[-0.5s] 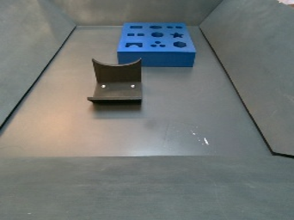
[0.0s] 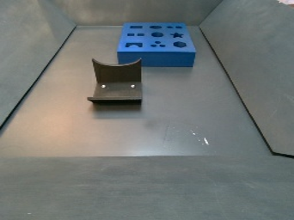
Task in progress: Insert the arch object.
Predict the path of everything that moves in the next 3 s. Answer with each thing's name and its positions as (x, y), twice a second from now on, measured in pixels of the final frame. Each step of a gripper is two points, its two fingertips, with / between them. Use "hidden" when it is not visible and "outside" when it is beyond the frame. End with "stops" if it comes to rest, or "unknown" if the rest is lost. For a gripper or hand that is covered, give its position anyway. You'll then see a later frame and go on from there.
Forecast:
yellow arch peg: hidden hidden (139, 13) (131, 22) (130, 25) (132, 26) (133, 32)
robot gripper: outside outside (128, 7)/(149, 7) (120, 17)/(142, 17) (119, 20)/(140, 20) (121, 22)/(142, 22) (122, 28)/(142, 28)

